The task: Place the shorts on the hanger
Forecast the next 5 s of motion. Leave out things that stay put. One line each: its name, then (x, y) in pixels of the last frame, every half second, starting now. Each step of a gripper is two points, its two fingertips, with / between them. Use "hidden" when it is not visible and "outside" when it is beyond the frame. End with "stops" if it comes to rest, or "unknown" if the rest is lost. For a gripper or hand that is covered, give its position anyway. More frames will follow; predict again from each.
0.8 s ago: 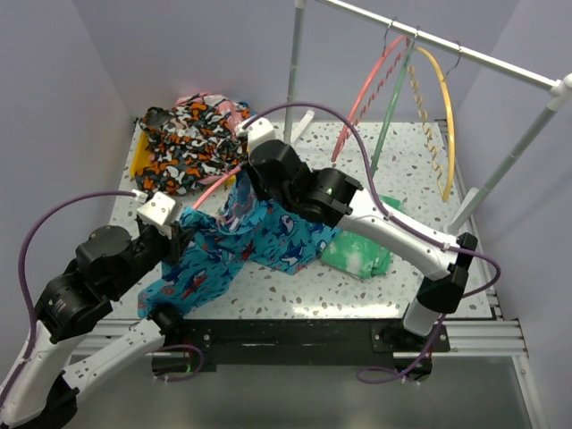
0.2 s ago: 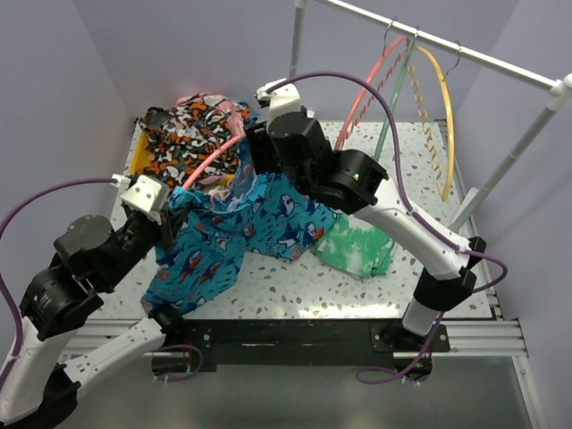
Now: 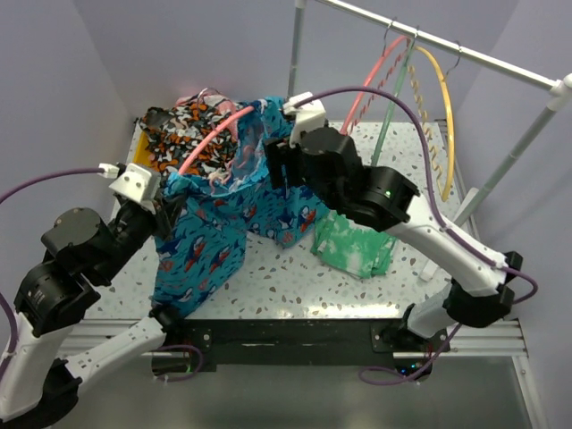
blue shark-print shorts: (232, 209) (242, 190) (251, 177) (261, 167) (276, 156) (292, 148) (303, 130) (309, 113) (312, 112) (313, 117) (304, 126)
pink plastic hanger: (224, 147) (237, 126) (246, 112) (251, 111) (262, 112) (286, 96) (309, 71) (324, 49) (331, 44) (335, 49) (334, 55)
robot's left gripper: (183, 189)/(187, 191) (190, 158)/(195, 160) (202, 154)/(206, 156) (205, 155)/(210, 157) (221, 154)/(225, 156) (242, 138)/(246, 140) (268, 102)/(272, 104) (279, 76)/(283, 78) (289, 73)/(292, 76) (285, 66)/(302, 77) (239, 56)/(282, 73)
robot's right gripper: (268, 161)/(298, 148) (253, 232)/(277, 212) (196, 303)/(211, 275) (174, 301)/(189, 279) (207, 252)/(230, 242) (229, 232)/(252, 229) (236, 230)/(259, 227) (237, 225)/(261, 221) (239, 229)/(263, 223) (237, 235)/(262, 227) (234, 237)/(261, 227)

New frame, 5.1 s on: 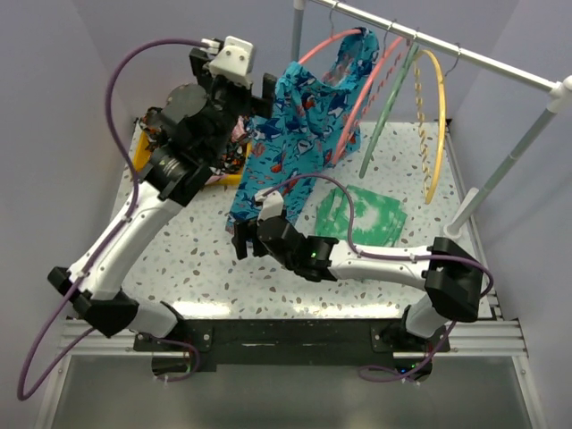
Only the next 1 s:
robot's left gripper: (229, 61)/(273, 76) (235, 155)/(269, 168) (248, 246)/(276, 255)
robot's right gripper: (234, 239)/(262, 228) (261, 248)/(291, 237) (301, 255)/(332, 253)

